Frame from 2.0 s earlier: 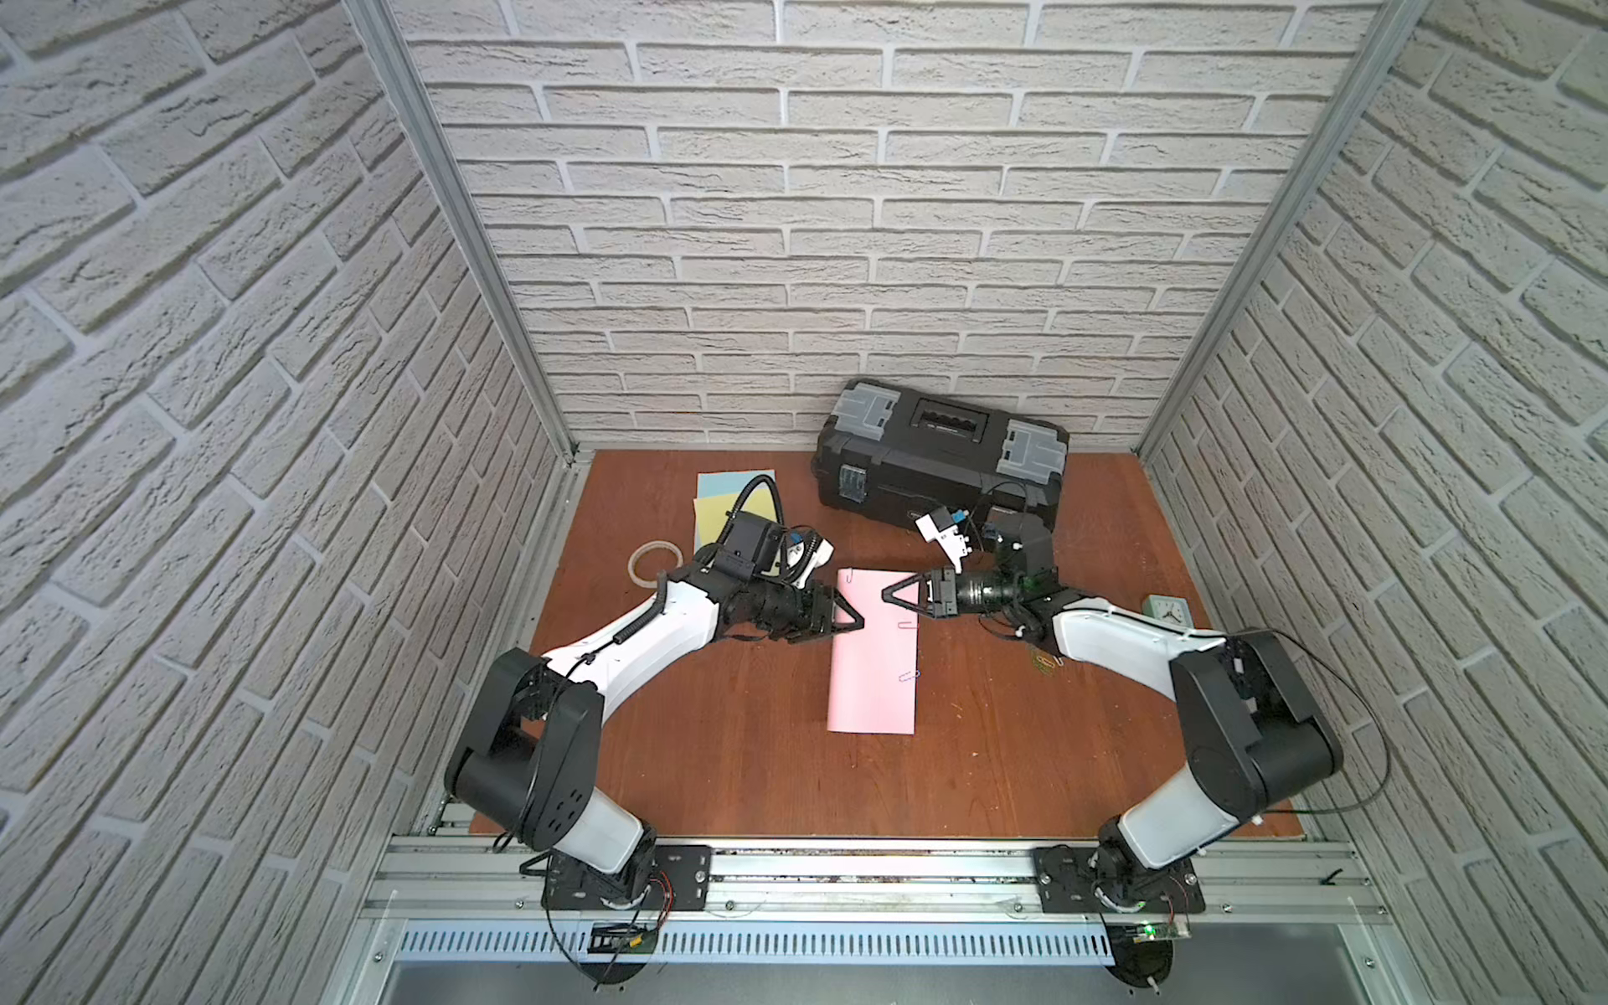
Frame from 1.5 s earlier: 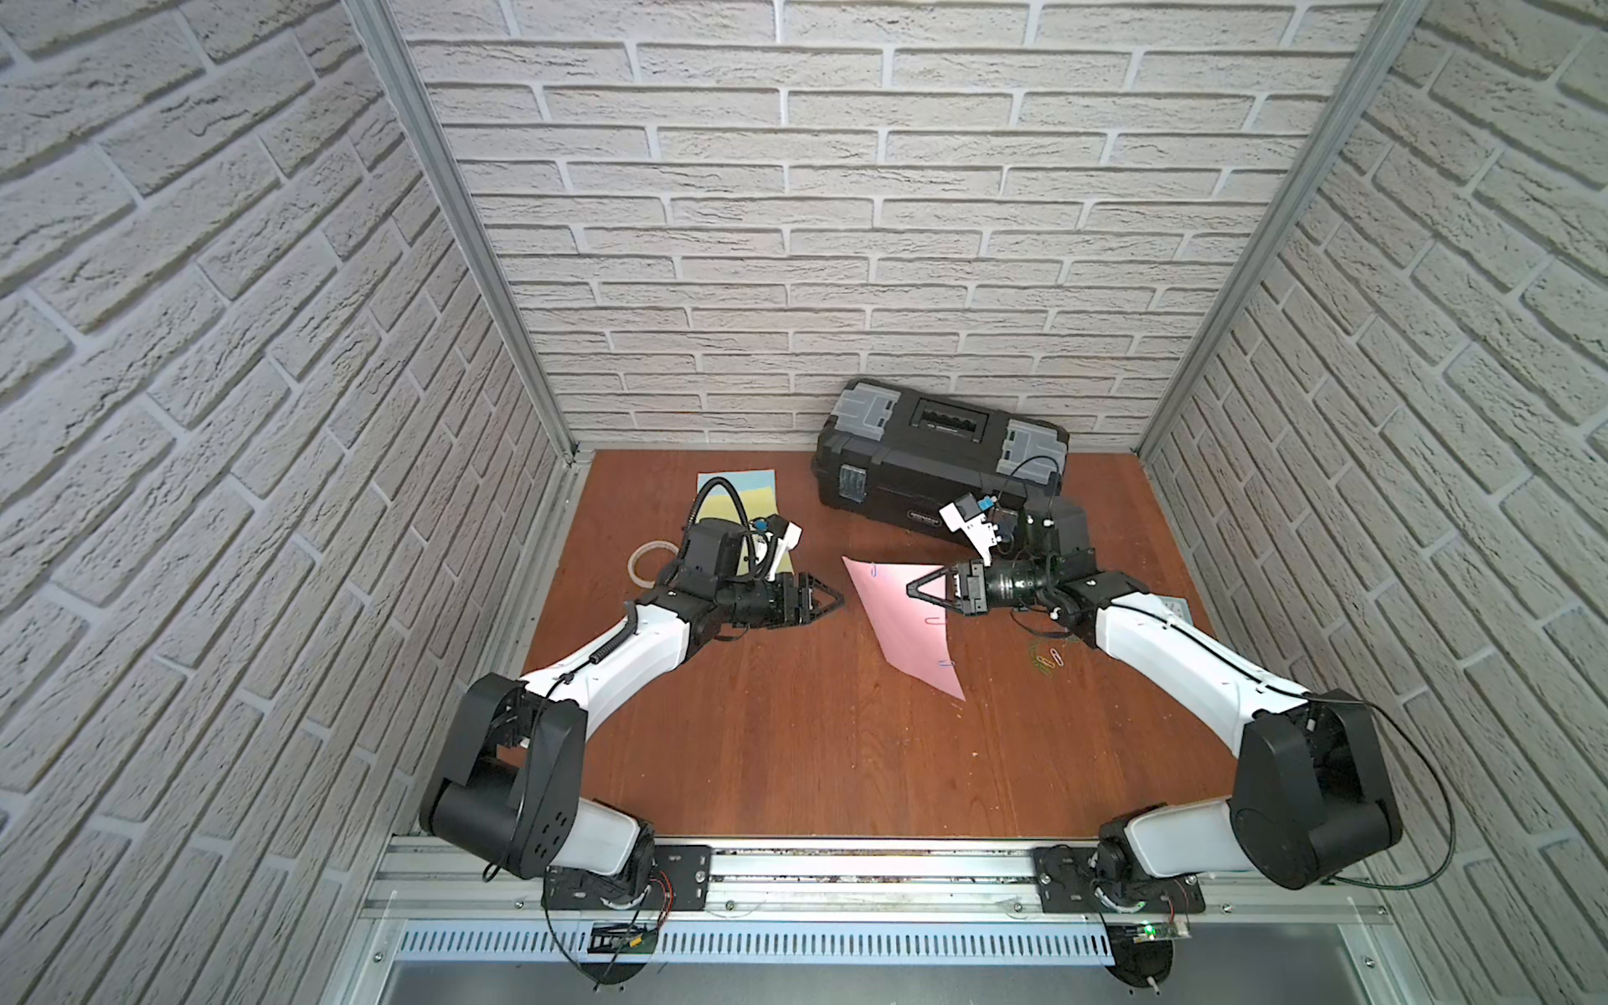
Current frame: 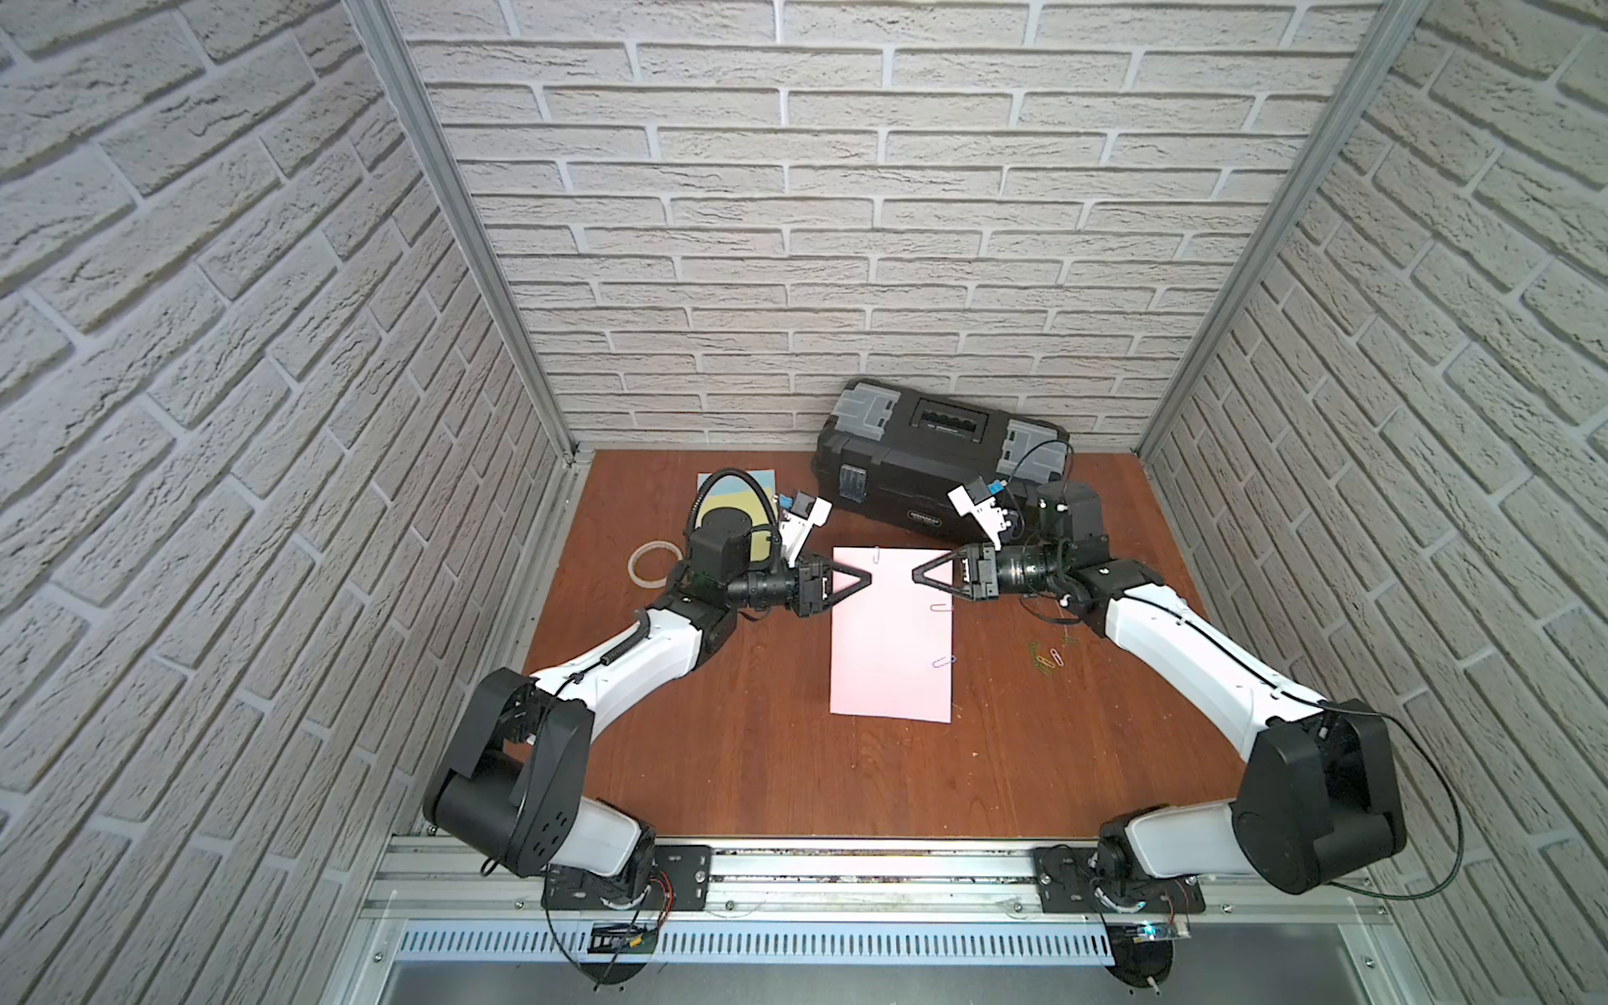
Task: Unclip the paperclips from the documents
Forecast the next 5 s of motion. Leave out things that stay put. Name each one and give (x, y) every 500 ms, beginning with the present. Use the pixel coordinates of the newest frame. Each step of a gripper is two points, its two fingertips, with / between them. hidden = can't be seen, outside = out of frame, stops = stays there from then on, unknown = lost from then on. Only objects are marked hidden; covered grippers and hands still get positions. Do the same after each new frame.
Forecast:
pink paper sheet: (892, 633) (897, 628) (882, 633) (844, 653) (843, 659) (841, 665) stops
blue paperclip: (874, 555) (879, 555) (882, 570) (867, 608) stops
green paperclip: (940, 608) (940, 606) (927, 616) (889, 641) (889, 648) (889, 656) (889, 663) stops
blue paperclip: (940, 663) (942, 658) (917, 658) (867, 676) (867, 683) (867, 691) (867, 698) stops
robot's left gripper: (865, 576)/(870, 580) (871, 574)/(872, 575) (867, 585)/(867, 585) (852, 622)/(853, 622) (849, 635)/(849, 635) stops
robot's right gripper: (914, 575)/(914, 575) (914, 573)/(914, 573) (918, 594)/(926, 592) (926, 594)/(938, 576) (876, 611)/(876, 588) (864, 623)/(861, 608) stops

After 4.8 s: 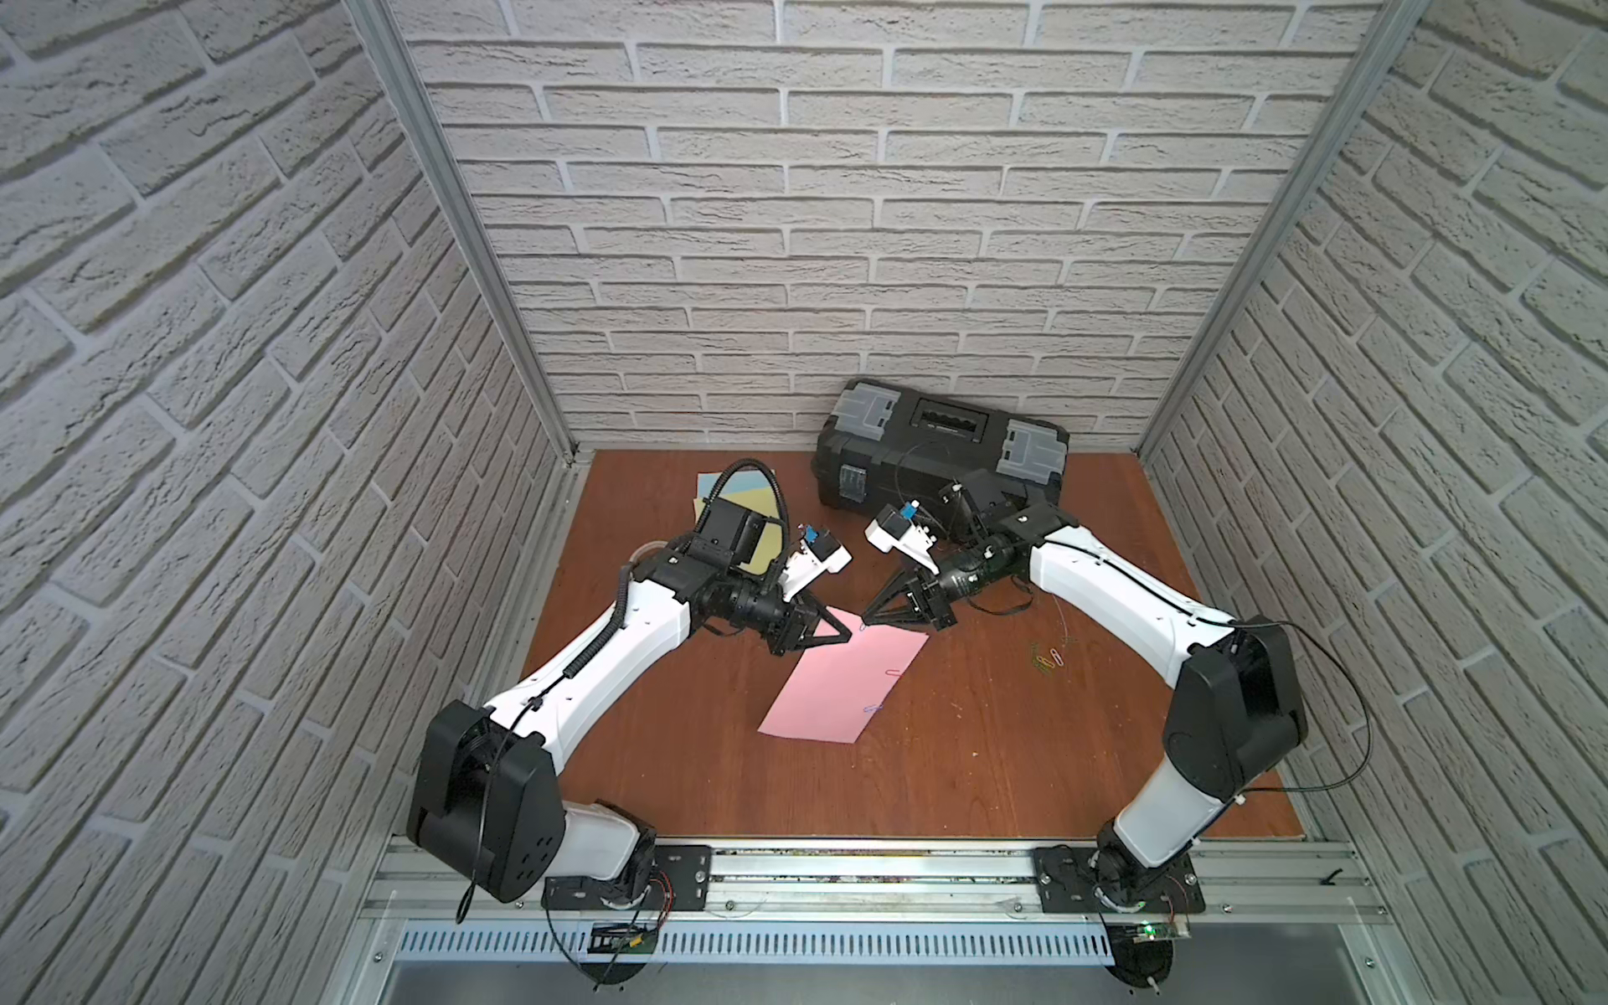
pink paper sheet: (842, 678) (839, 671) (837, 674) (842, 653) (846, 646) (844, 642) (848, 637) (851, 618) stops
blue paperclip: (864, 621) (867, 616) (893, 599) (981, 616) (1022, 645) (1027, 658) stops
green paperclip: (895, 671) (887, 668) (885, 667) (887, 642) (891, 631) (889, 627) (891, 622) (894, 598) stops
blue paperclip: (872, 709) (862, 701) (862, 704) (865, 678) (871, 669) (869, 665) (873, 660) (878, 634) (885, 635) stops
robot's left gripper: (849, 637)/(849, 638) (849, 640)/(849, 641) (847, 639)/(848, 640) (849, 617)/(850, 617) (851, 607)/(851, 607) (851, 607)/(851, 607) (851, 601)/(851, 601) (846, 579)/(846, 579) stops
robot's right gripper: (866, 618)/(866, 617) (870, 611)/(869, 611) (897, 589)/(897, 589) (988, 612)/(988, 612) (1029, 638)/(1029, 638) (1034, 650)/(1040, 654) (1028, 643)/(1043, 651) (950, 602)/(971, 587) (903, 592)/(909, 566) (897, 581)/(897, 581) (897, 568)/(897, 568)

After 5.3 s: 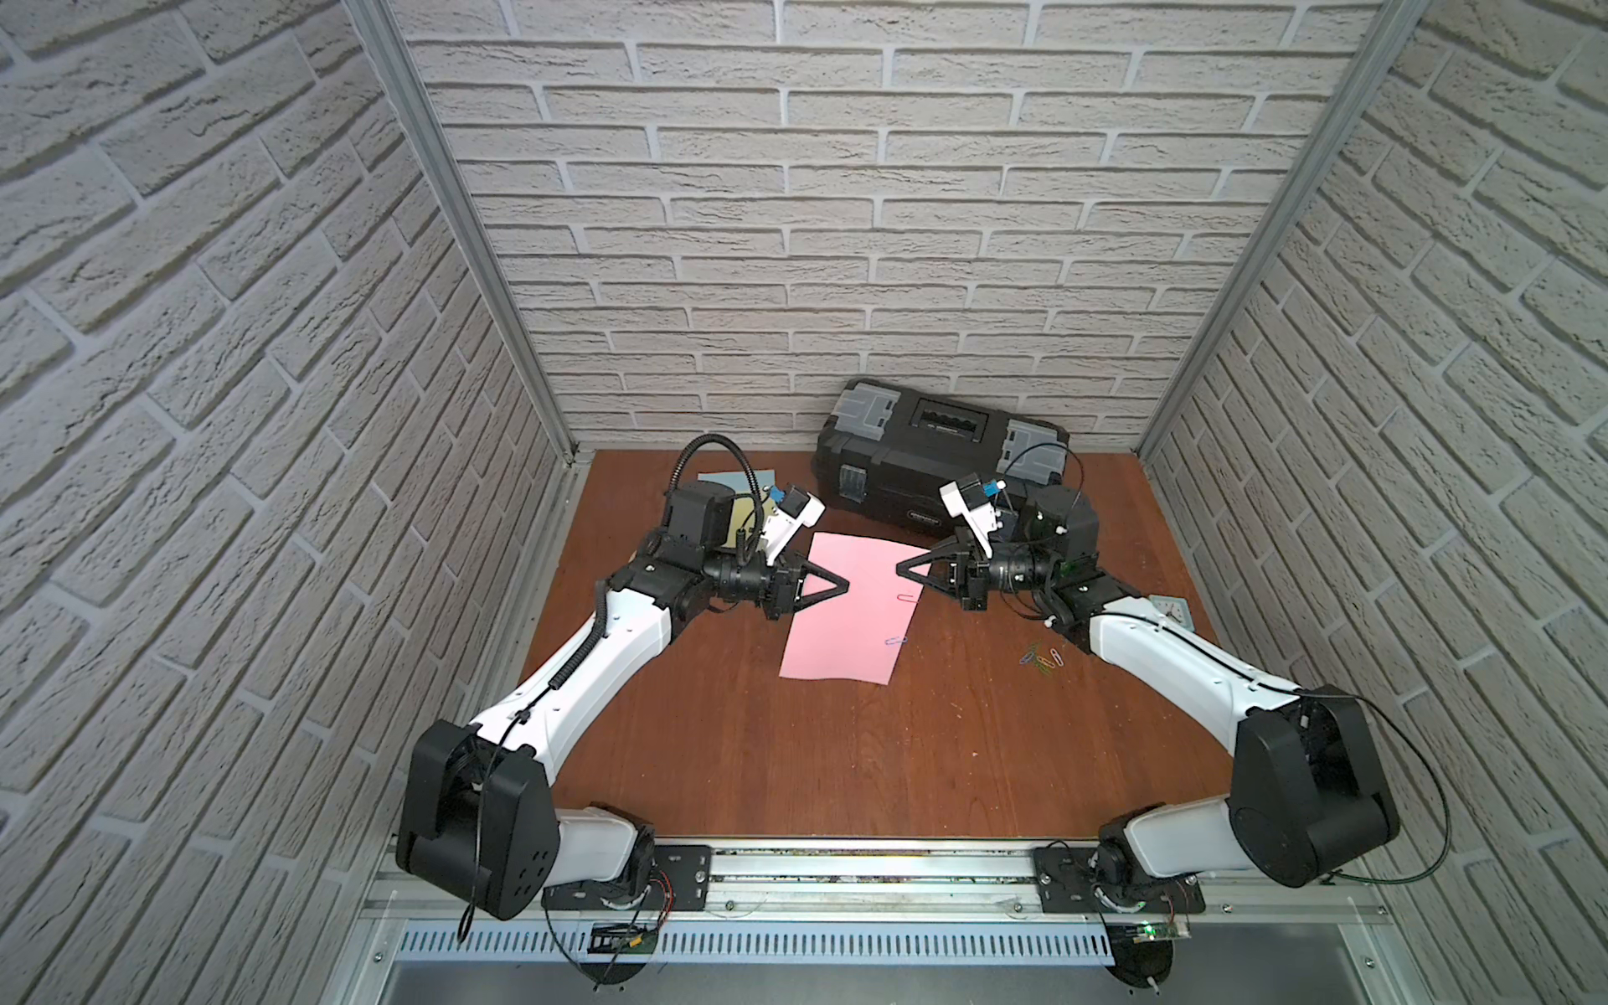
green paperclip: (904, 598) (904, 590) (904, 589) (904, 589) (904, 587) (902, 585) (915, 585) (965, 598) (1015, 628) (1020, 648) (1033, 656)
robot's right gripper: (897, 569)/(897, 568) (902, 591)/(900, 576) (902, 590)/(901, 583) (902, 585)/(902, 584) (902, 585)/(902, 585) (907, 584)/(907, 583) (914, 581)/(914, 580) (968, 597)/(968, 597) (1019, 628)/(1019, 628) (1024, 645)/(1025, 645) (1023, 647)/(1032, 652)

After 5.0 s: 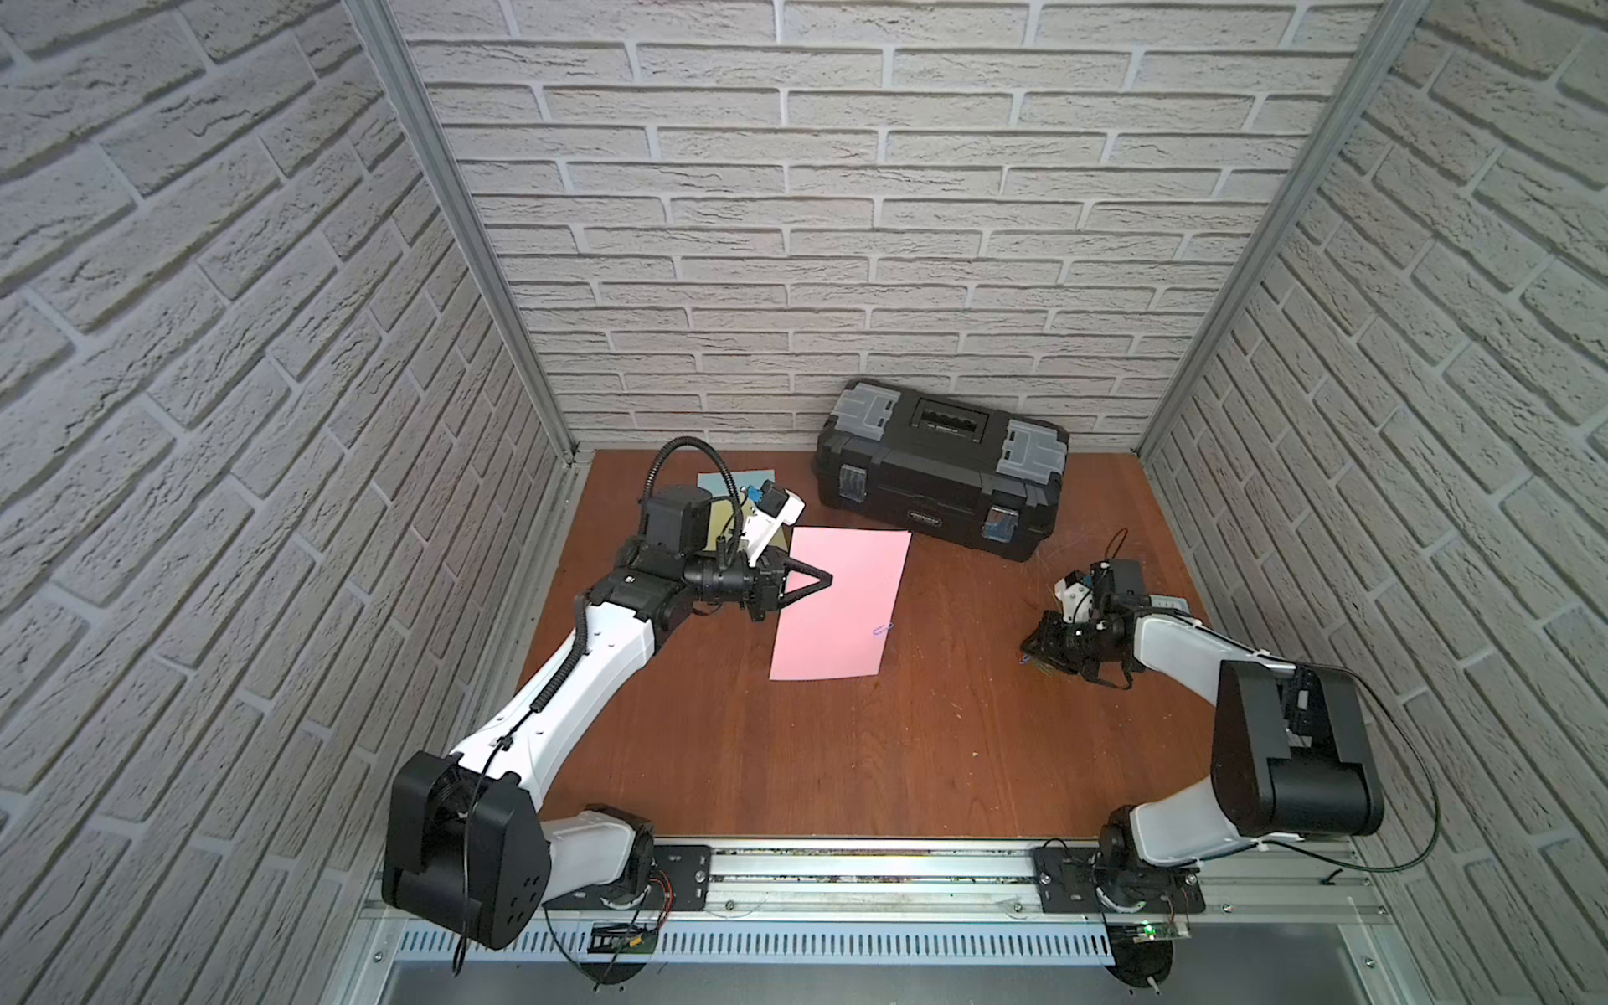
pink paper sheet: (839, 603) (841, 601) (847, 599) (854, 602) (857, 603) (865, 589) (871, 577) (872, 575) (861, 573) stops
blue paperclip: (879, 631) (882, 629) (889, 627) (895, 632) (899, 635) (904, 620) (911, 610) (914, 606) (904, 597) stops
robot's right gripper: (1023, 647)/(1032, 652) (988, 618)/(1007, 623) (924, 599)/(936, 584) (895, 589)/(901, 574) (892, 576)/(892, 576) (898, 563)/(898, 563) (907, 549)/(907, 549) (906, 561)/(908, 553) (901, 589)/(904, 578) stops

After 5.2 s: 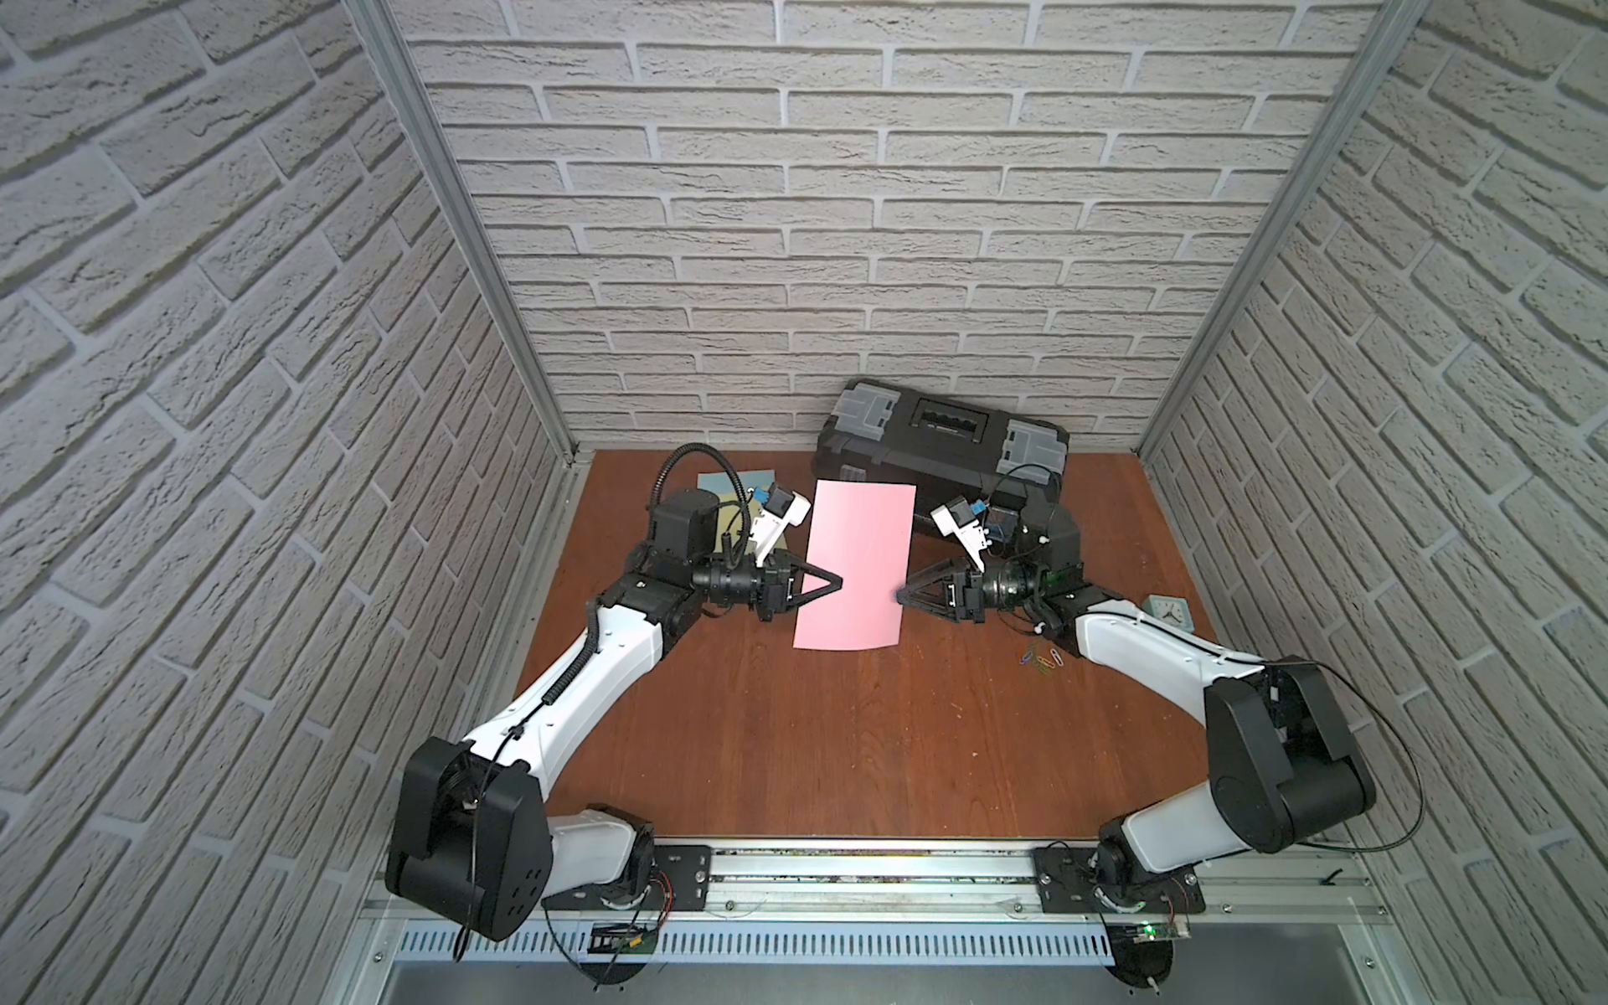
blue paperclip: (897, 595) (901, 600) (903, 601) (904, 603) (905, 603) (907, 603) (908, 602) (912, 598) (970, 622) (1007, 640) (1013, 652)
robot's right gripper: (897, 597)/(896, 589) (902, 605)/(900, 600) (901, 603)/(901, 601) (902, 604)/(902, 603) (904, 605)/(904, 605) (907, 604)/(907, 604) (907, 604)/(907, 604) (918, 597)/(918, 596) (961, 600)/(961, 600) (1018, 641)/(1018, 641) (1020, 658)/(1028, 663)

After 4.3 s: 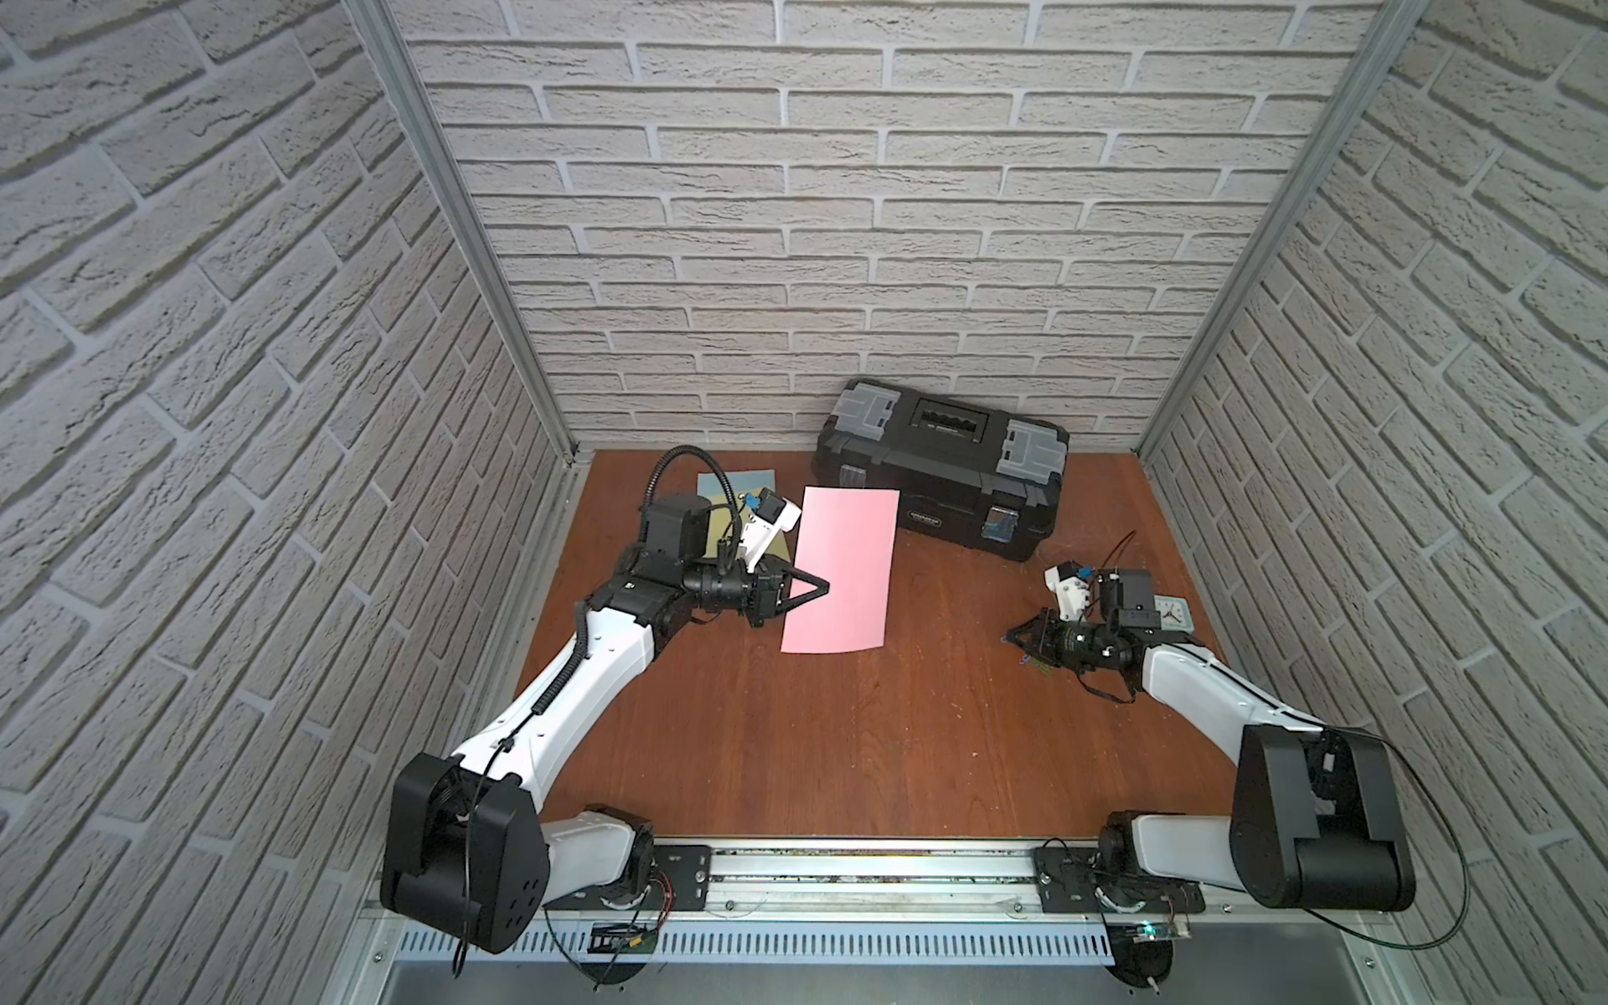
pink paper sheet: (839, 570) (835, 567) (827, 565) (820, 563) (819, 561) (818, 560) (814, 558) (804, 553) (766, 538) (766, 554) (762, 562)
robot's left gripper: (826, 587)/(826, 587) (823, 584)/(823, 584) (814, 580)/(814, 580) (810, 578)/(811, 578) (809, 577)/(810, 577) (807, 575)/(807, 575) (805, 574)/(806, 574) (788, 567)/(789, 567) (759, 546)/(760, 546) (749, 559)/(750, 559) (725, 571)/(750, 561)
robot's right gripper: (1008, 636)/(1008, 636) (1021, 656)/(1022, 656) (1021, 652)/(1037, 661) (1026, 650)/(1047, 660) (1018, 653)/(1036, 658) (1004, 656)/(1025, 659) (1004, 658)/(1028, 659) (1004, 649)/(1029, 650) (989, 637)/(1017, 640) (982, 627)/(1012, 630) (980, 624)/(1011, 627)

